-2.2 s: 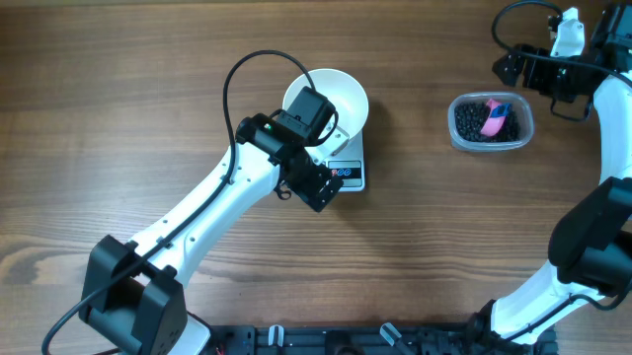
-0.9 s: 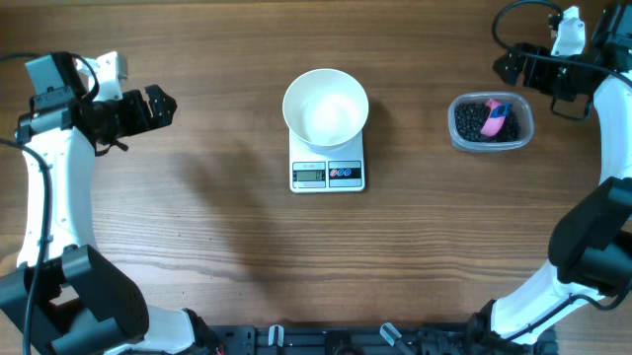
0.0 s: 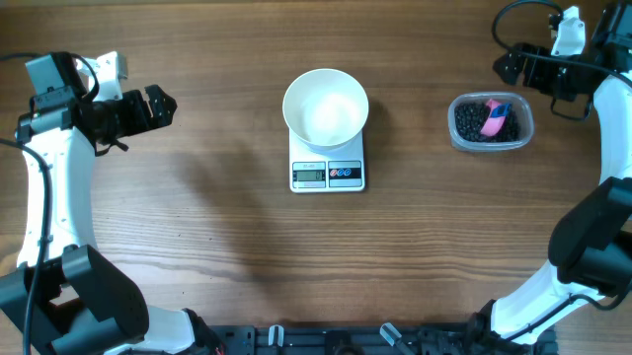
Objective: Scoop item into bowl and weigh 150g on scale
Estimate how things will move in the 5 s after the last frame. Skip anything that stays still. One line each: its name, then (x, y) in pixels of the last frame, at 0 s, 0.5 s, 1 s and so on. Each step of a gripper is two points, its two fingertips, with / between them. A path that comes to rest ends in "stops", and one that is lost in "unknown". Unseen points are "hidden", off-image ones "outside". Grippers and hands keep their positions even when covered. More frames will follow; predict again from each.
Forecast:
robot's left gripper: (133, 115)/(175, 104) (133, 115)/(176, 104) (133, 115)/(176, 104) (180, 133)/(212, 143) (281, 173)/(281, 225) (284, 158)/(284, 202) (288, 150)/(289, 195) stops

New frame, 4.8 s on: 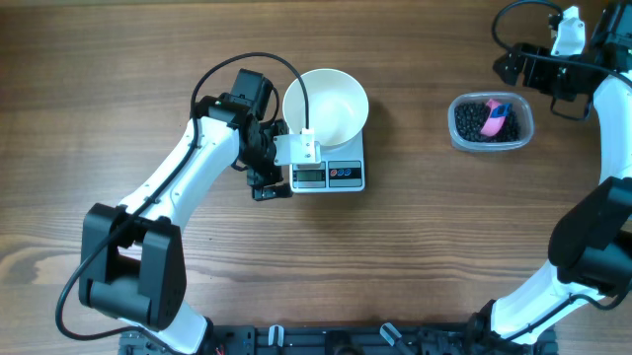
pink scoop with blue handle: (496, 117) (496, 117) (496, 117) (496, 117) (496, 117) (496, 118) (496, 119) (498, 119) (499, 119) (505, 116) (516, 108)
robot's right gripper: (495, 66)/(534, 77) (495, 66)/(534, 77) (493, 71)/(530, 87) (492, 96)/(527, 115) (490, 113)/(503, 120) (494, 112)/(504, 117) (496, 108)/(503, 111) (505, 109)/(505, 109) (504, 116)/(505, 116) (524, 115)/(525, 115) (551, 114)/(551, 115)

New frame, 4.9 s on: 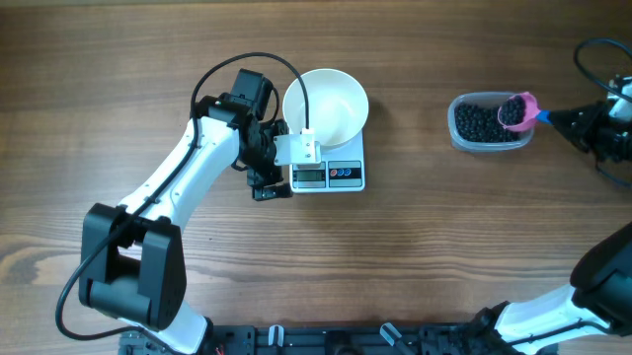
pink scoop with blue handle: (521, 112) (494, 91) (358, 96) (347, 69) (337, 65) (344, 62) (491, 89) (515, 122) (503, 123) (498, 122) (496, 121)
robot's right gripper: (550, 116)/(551, 117) (521, 98)/(521, 98) (389, 92)/(389, 92) (361, 80)/(362, 80) (354, 77)/(355, 76) (350, 77)/(351, 76) (502, 90)/(503, 90) (525, 122)/(526, 122) (496, 128)/(496, 128) (509, 133)/(510, 133) (504, 121)/(504, 122)

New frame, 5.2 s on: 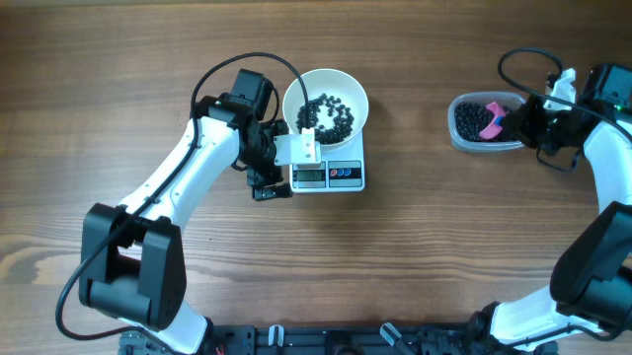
pink scoop with blue handle: (495, 120) (505, 117) (506, 105) (456, 88) (374, 78) (354, 79) (424, 89) (493, 99) (512, 108) (497, 117) (492, 119)
robot's right gripper: (501, 123)/(501, 123) (526, 124)/(527, 125) (529, 118)/(530, 118) (487, 99)/(487, 99) (376, 94)/(376, 94) (356, 90)/(356, 90) (352, 92)/(352, 92) (487, 70)/(488, 70) (513, 129)/(515, 130) (491, 132)/(491, 132) (486, 131)/(487, 131)

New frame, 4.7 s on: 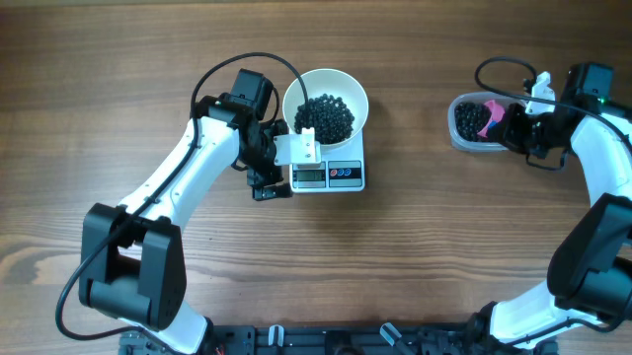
pink scoop with blue handle: (493, 119) (492, 118) (492, 116) (496, 110) (467, 85) (360, 90) (335, 82) (336, 72) (436, 80) hidden hidden
robot's right gripper: (487, 134)/(488, 135) (485, 130)/(486, 130) (499, 131)/(500, 131) (509, 128)/(509, 129) (492, 106)/(492, 106) (365, 108)/(366, 108) (348, 102)/(349, 102) (356, 97)/(356, 96) (468, 107)/(469, 107) (504, 133)/(505, 133) (506, 129)/(506, 129)

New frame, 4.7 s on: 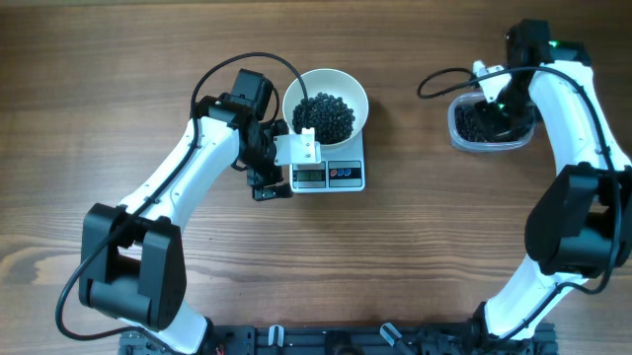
pink scoop with blue handle: hidden hidden hidden (388, 92) (361, 84) (348, 71) (395, 40) (408, 32) (430, 48) (523, 104) (494, 107)
robot's right gripper: (486, 135)/(486, 134) (519, 130)/(519, 130) (510, 116)/(510, 116) (386, 109)/(386, 109) (351, 95)/(352, 94) (353, 93)/(354, 92) (399, 61)/(400, 61) (419, 54)/(419, 54) (432, 65)/(433, 66) (527, 116)/(528, 116) (499, 118)/(499, 118)

